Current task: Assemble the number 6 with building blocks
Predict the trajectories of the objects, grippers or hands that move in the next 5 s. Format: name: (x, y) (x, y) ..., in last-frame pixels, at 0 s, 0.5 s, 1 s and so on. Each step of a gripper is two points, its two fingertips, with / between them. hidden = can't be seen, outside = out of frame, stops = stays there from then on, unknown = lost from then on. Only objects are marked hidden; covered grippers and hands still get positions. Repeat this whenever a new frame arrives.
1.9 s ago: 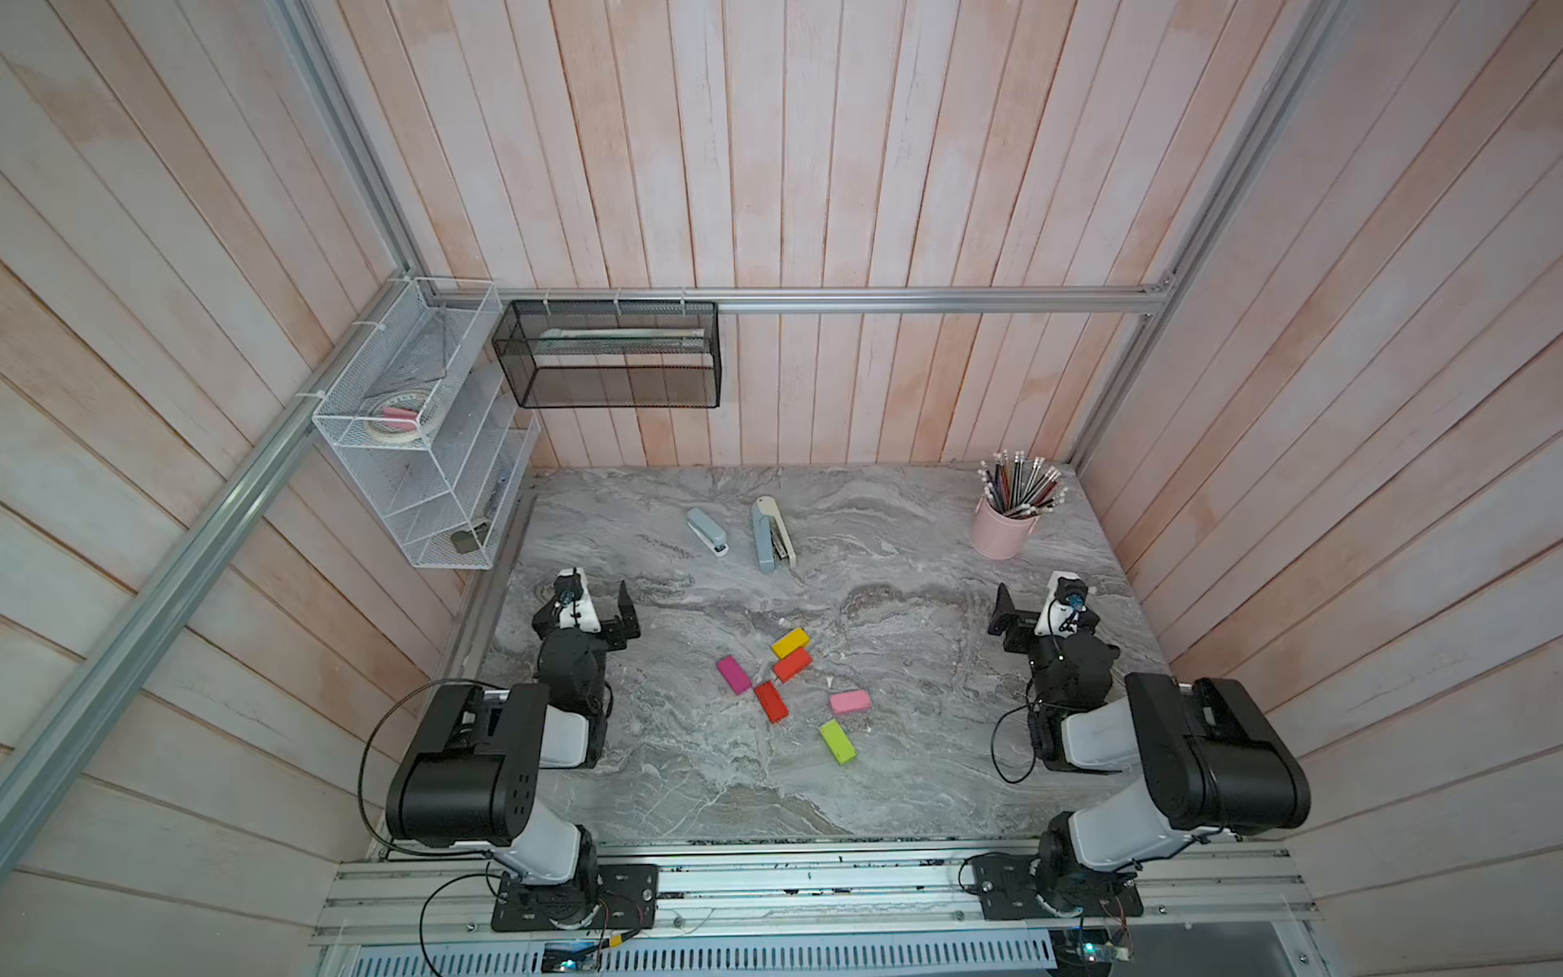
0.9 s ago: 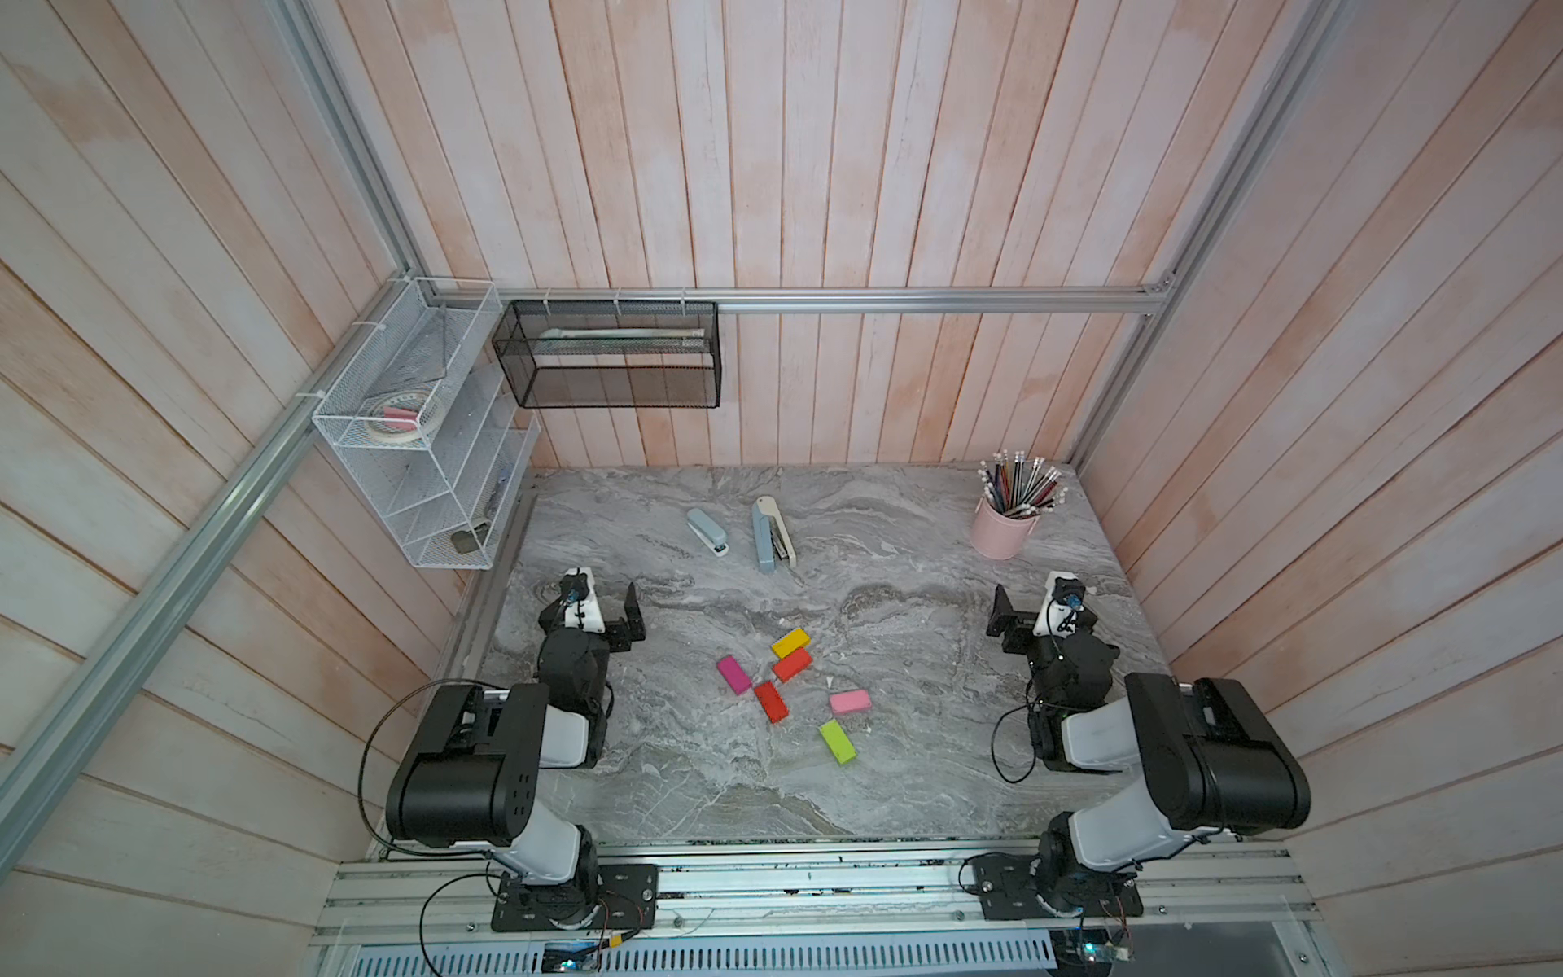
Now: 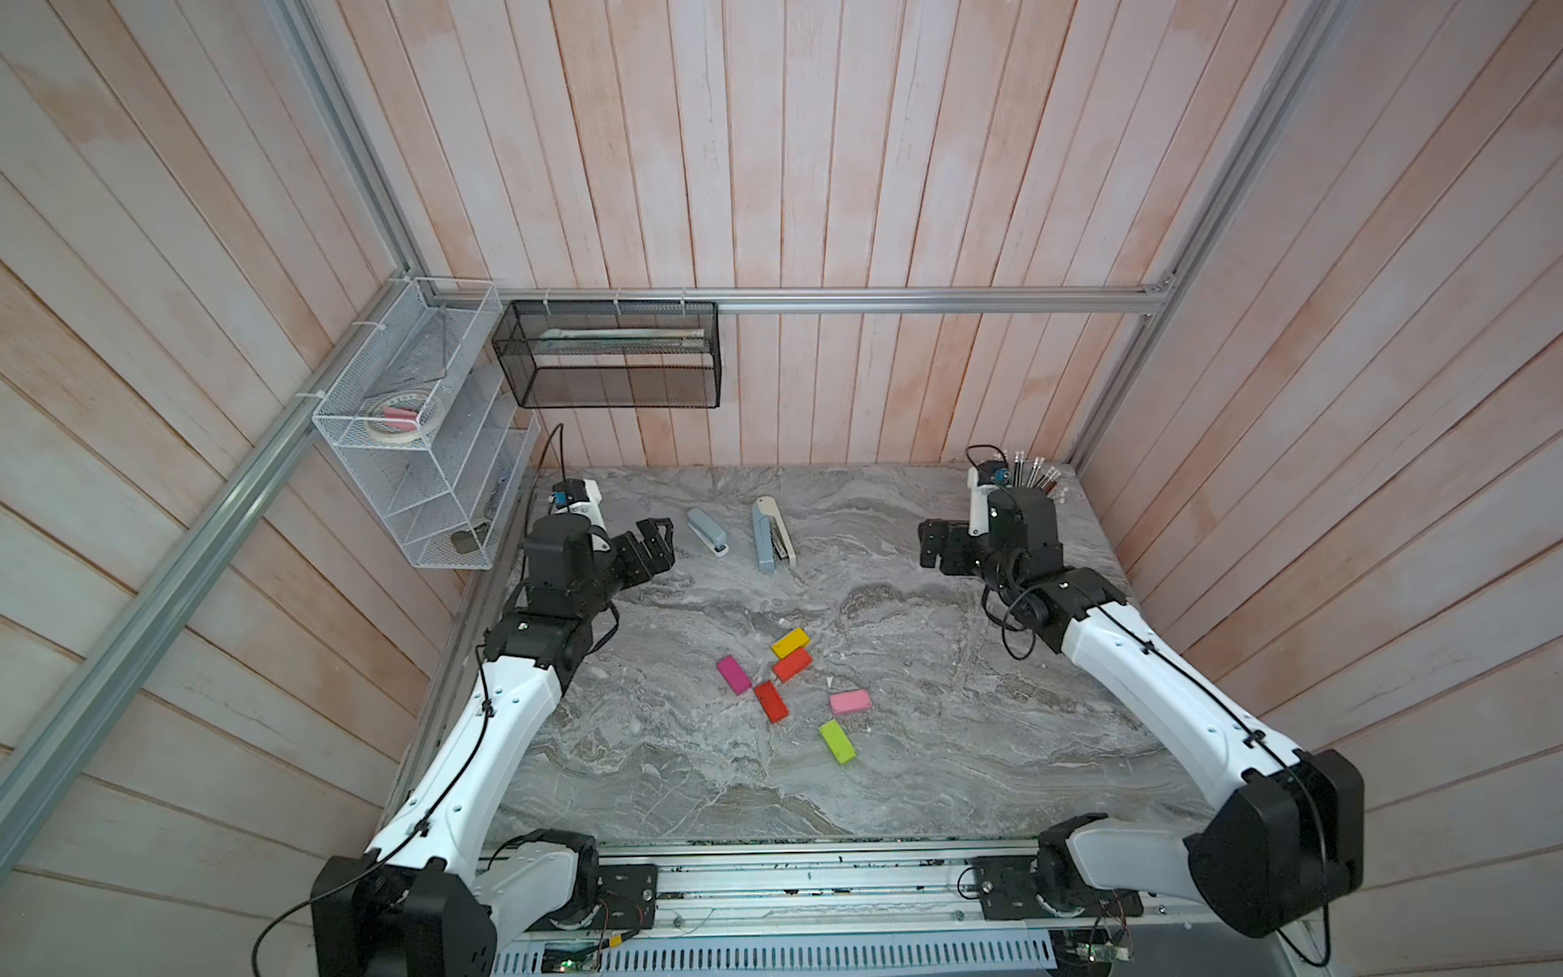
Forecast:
yellow block: (789, 642) (789, 642) (789, 642) (789, 642) (789, 642) (789, 642) (789, 642) hidden hidden (823, 613) (823, 613)
robot's left gripper: (615, 545)/(669, 524) (638, 628)/(669, 586) (622, 632)/(672, 598) (632, 625)/(687, 595) (648, 611)/(700, 582) (642, 618)/(691, 584) (635, 625)/(680, 587) stops
robot's right gripper: (921, 527)/(981, 528) (825, 572)/(879, 565) (808, 565)/(867, 555) (786, 594)/(839, 580) (782, 629)/(829, 614) (781, 641)/(824, 624) (768, 644)/(807, 625) (775, 651)/(813, 632) (778, 651)/(811, 636) (812, 586)/(848, 589) (804, 609)/(850, 615)

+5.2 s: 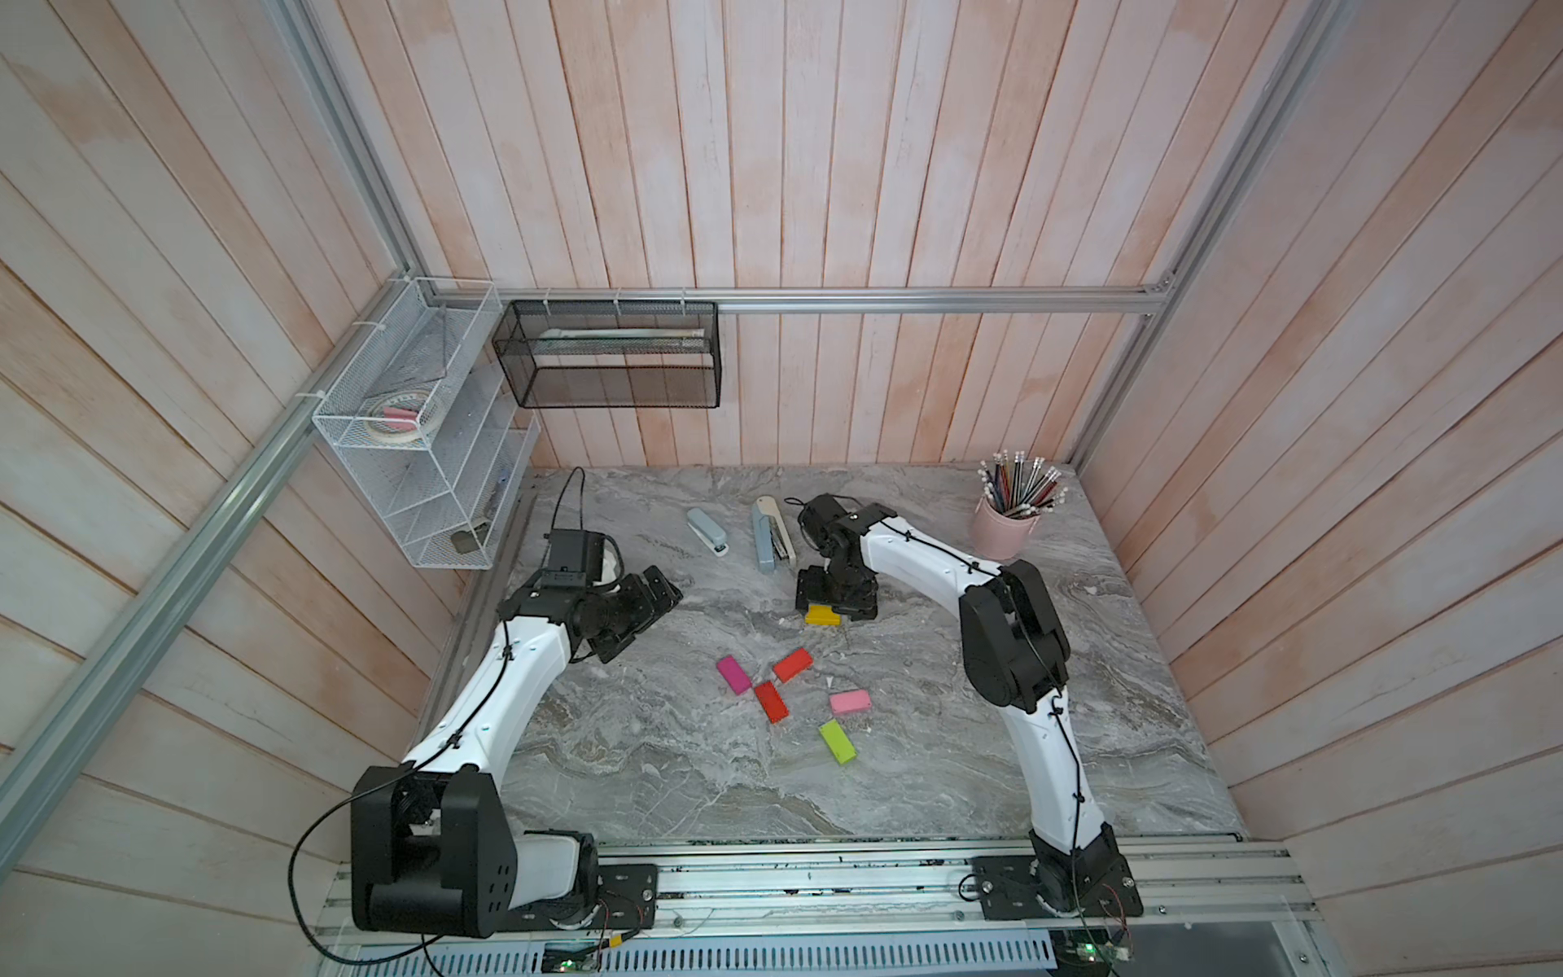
robot's right gripper: (803, 612)/(850, 619) (799, 612)/(842, 617) (807, 615)/(841, 617) (812, 614)/(844, 612) (803, 614)/(854, 611) (793, 600)/(838, 600) (771, 626)/(812, 645) (776, 647)/(812, 669) (767, 661)/(803, 681) stops

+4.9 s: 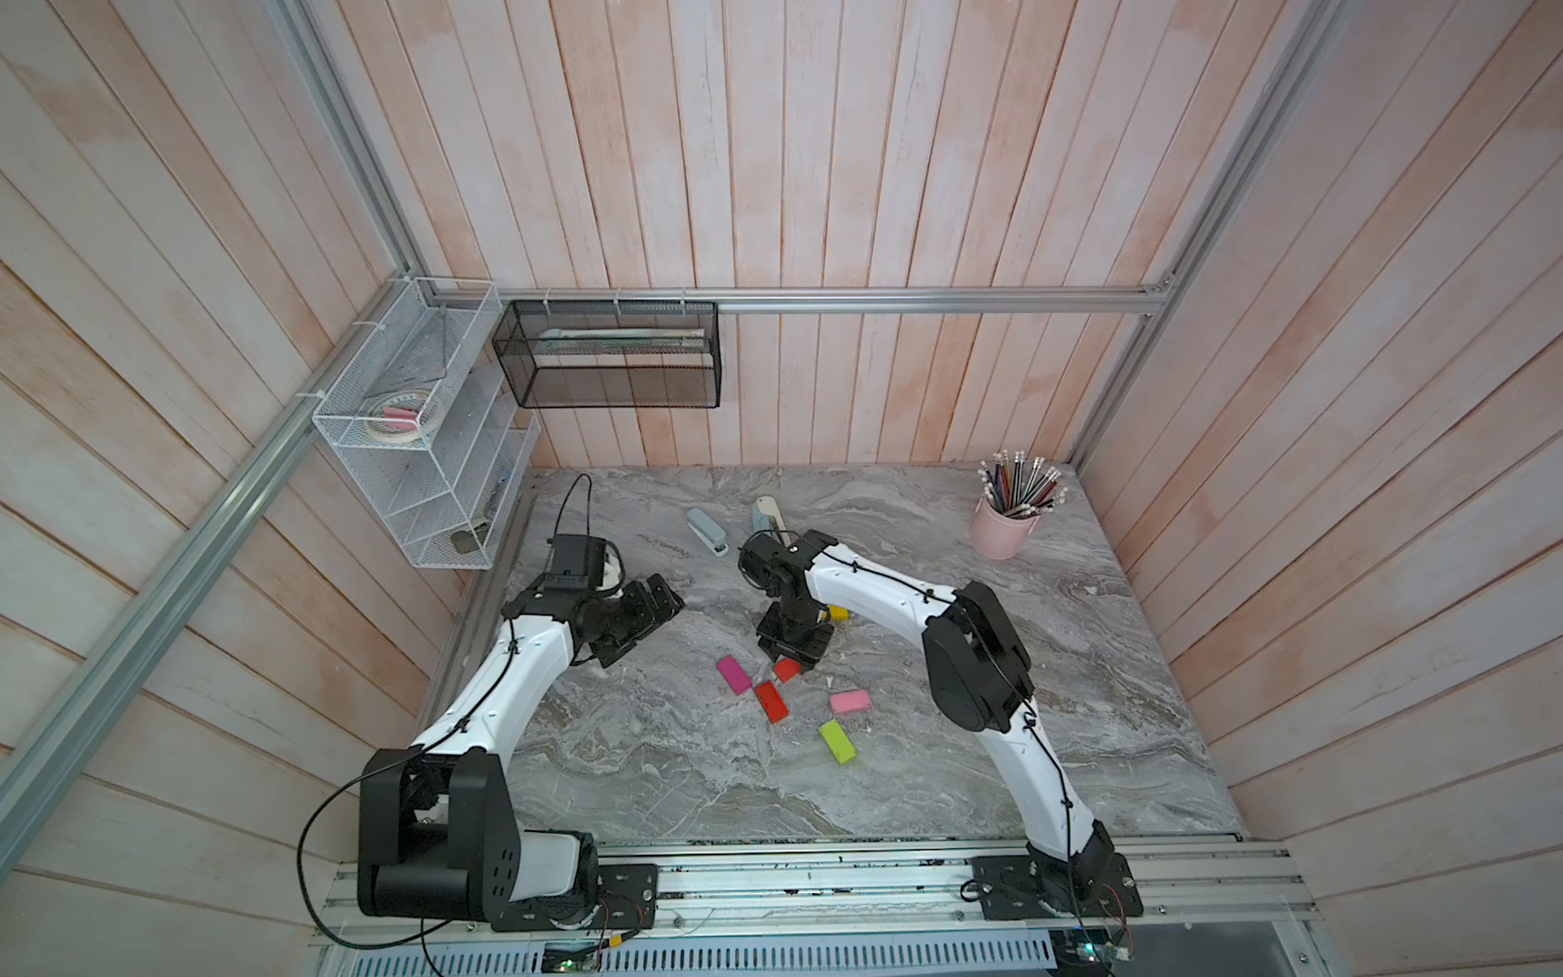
red block: (791, 662) (791, 664) (791, 664) (791, 666) (791, 665) (791, 664) hidden hidden hidden (799, 623) (799, 623)
robot's right gripper: (775, 661)/(801, 672) (778, 664)/(803, 673) (783, 664)/(800, 669) (772, 661)/(807, 669) (768, 666)/(800, 676) (779, 677)/(798, 683) (779, 660)/(797, 662) (781, 645)/(799, 645) (788, 647)/(805, 646) stops

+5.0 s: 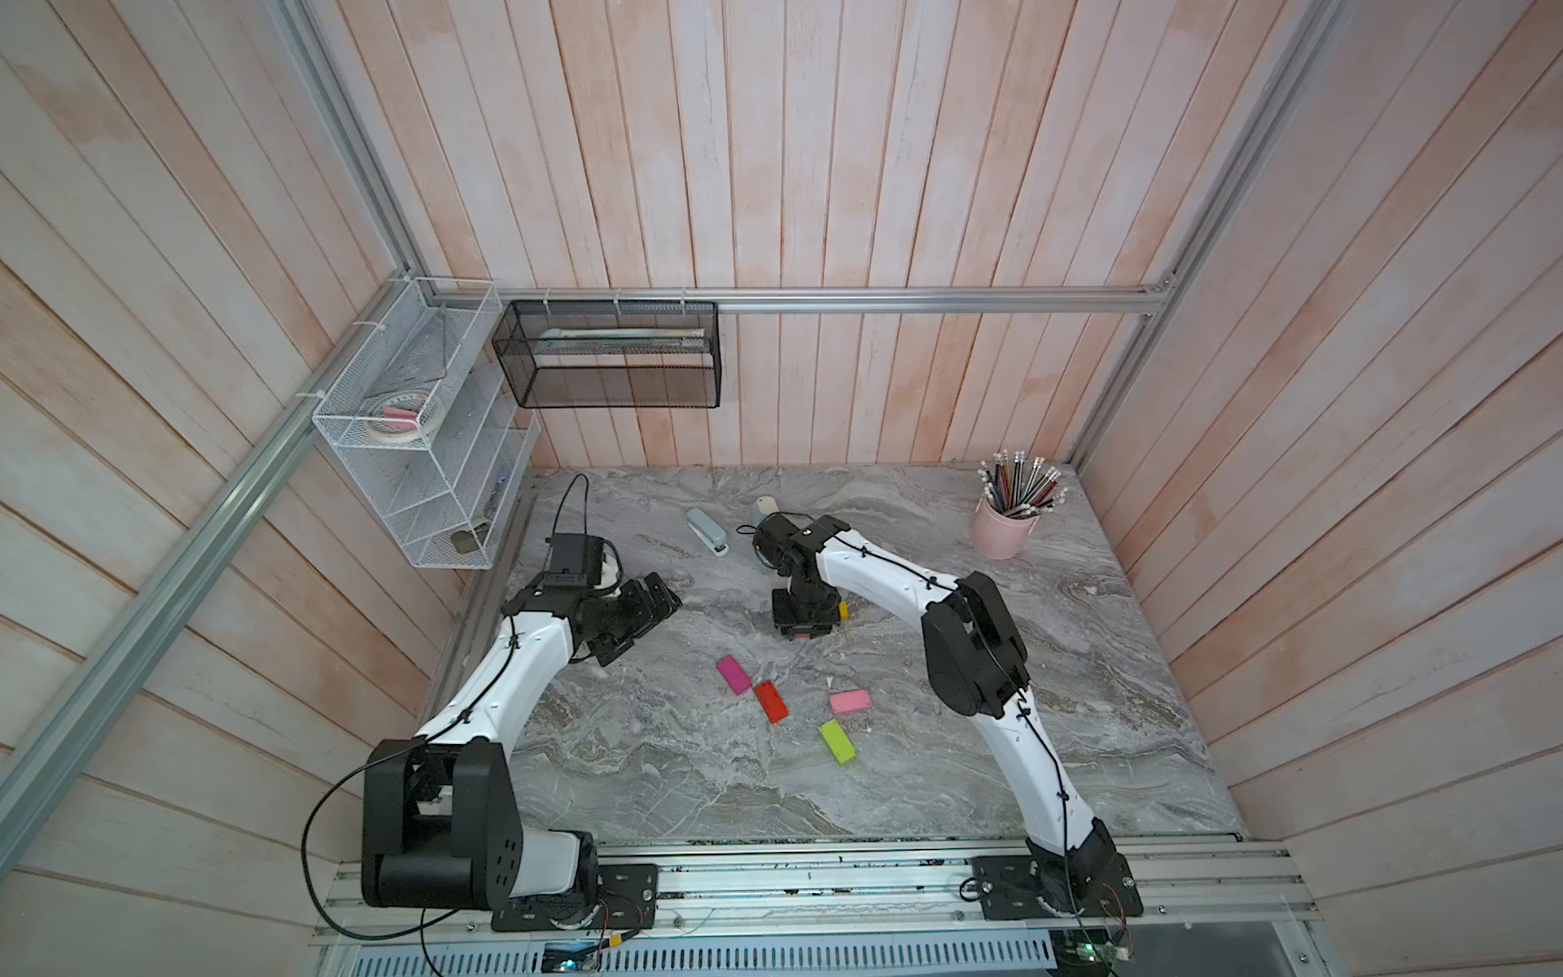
red block: (772, 701) (772, 701) (772, 701) (772, 701) (772, 701) (772, 701) (772, 701) (772, 701) (773, 700) (780, 693) (795, 679)
robot's right gripper: (790, 638)/(809, 637) (790, 638)/(810, 638) (794, 641)/(813, 641) (793, 641)/(814, 641) (786, 642)/(819, 643) (757, 661)/(802, 655) (763, 715)/(801, 704) (762, 715)/(792, 706) (768, 718)/(788, 712) (780, 709)/(799, 705) (791, 686)/(810, 686)

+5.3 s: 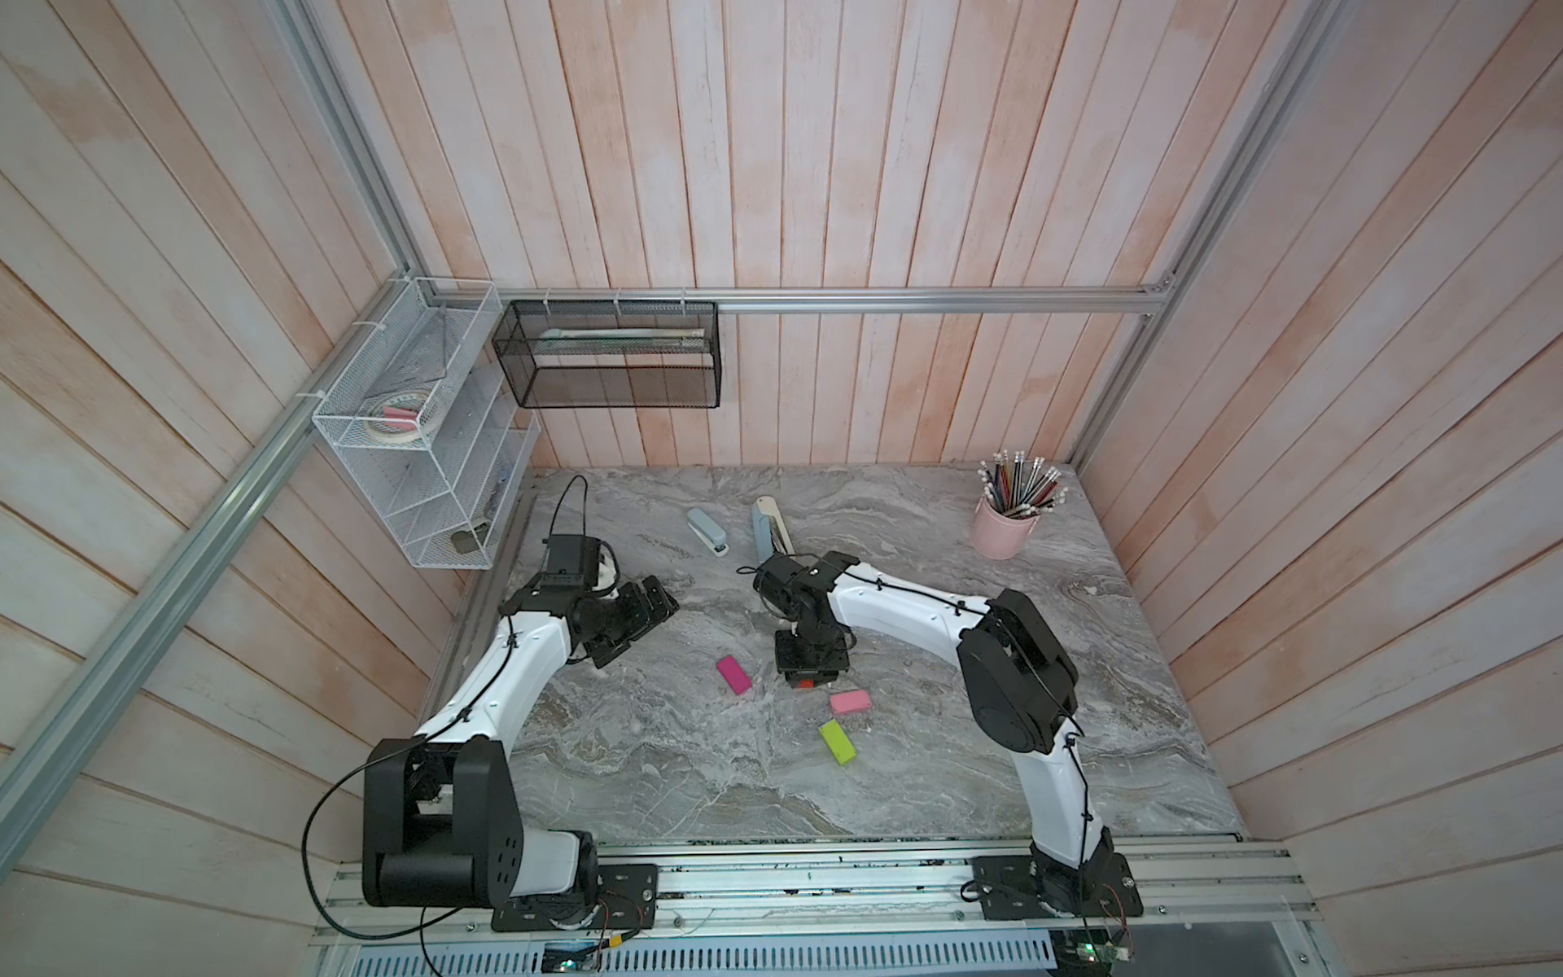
light pink block: (850, 701) (850, 701) (850, 701) (850, 701) (850, 701) (850, 701) hidden hidden (850, 701) (837, 691) (821, 683)
robot's right gripper: (793, 684)/(812, 684) (800, 679)/(818, 679) (797, 676)/(815, 677) (796, 672)/(814, 673) (785, 671)/(821, 672) (782, 670)/(830, 667) (822, 721)/(882, 716) (828, 721)/(886, 717) (836, 711)/(876, 707) (825, 696)/(862, 694) (801, 693)/(837, 691)

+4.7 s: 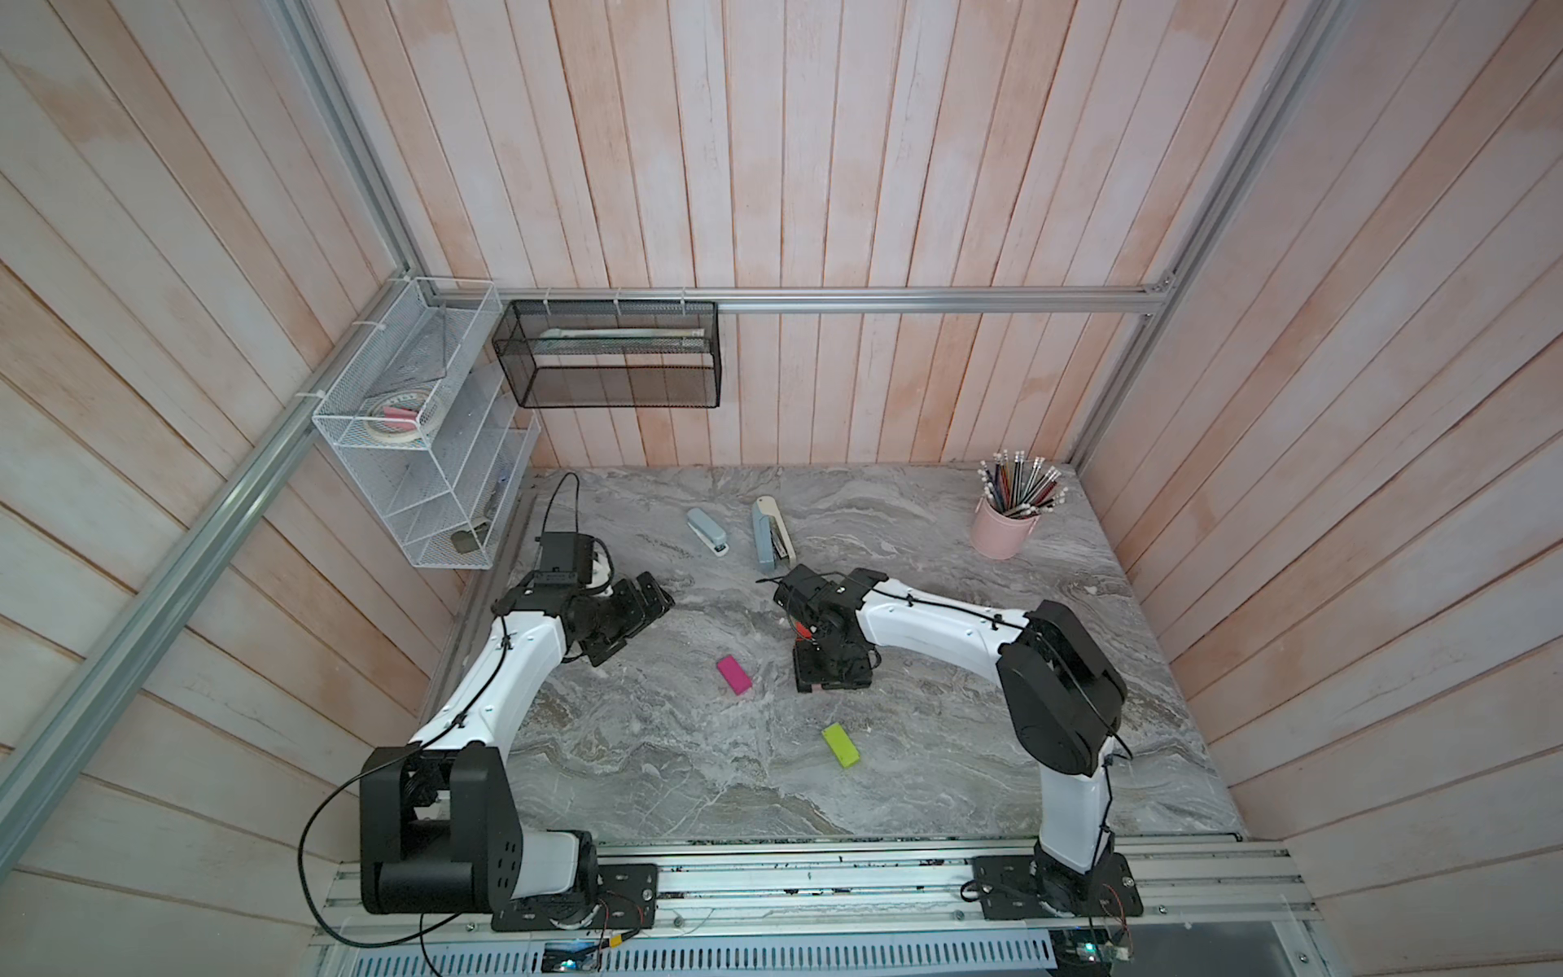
robot's right gripper: (805, 689)/(842, 687) (799, 695)/(836, 694) (800, 697)/(836, 696) (802, 694)/(839, 693) (801, 691)/(838, 689) (790, 690)/(844, 687) (799, 681)/(859, 683) (820, 732)/(871, 734) (818, 739)/(864, 736) (827, 741)/(849, 738) (842, 728)/(862, 727)

